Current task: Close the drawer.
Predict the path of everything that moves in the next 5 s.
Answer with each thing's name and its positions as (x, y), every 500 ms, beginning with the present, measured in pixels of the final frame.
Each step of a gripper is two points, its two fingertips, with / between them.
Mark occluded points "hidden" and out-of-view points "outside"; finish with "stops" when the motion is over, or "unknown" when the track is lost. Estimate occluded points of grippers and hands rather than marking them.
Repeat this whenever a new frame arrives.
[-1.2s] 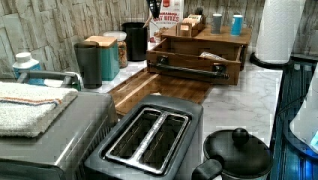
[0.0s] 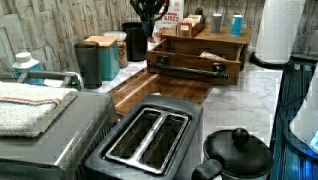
wooden drawer with black handle: (195, 62) (195, 62) (195, 62) (195, 62) (195, 62) (195, 62) (196, 61) (198, 58) (201, 54) (203, 49) (204, 47)
robot gripper: (148, 38)/(151, 37) (152, 51)/(154, 50) (156, 63)/(158, 62) (159, 74)/(162, 73) (161, 79)/(165, 79) (170, 84)/(174, 83) (184, 86)/(187, 85) (189, 81)/(193, 81) (190, 74)/(193, 74) (191, 68)/(194, 68) (193, 65)/(196, 65)

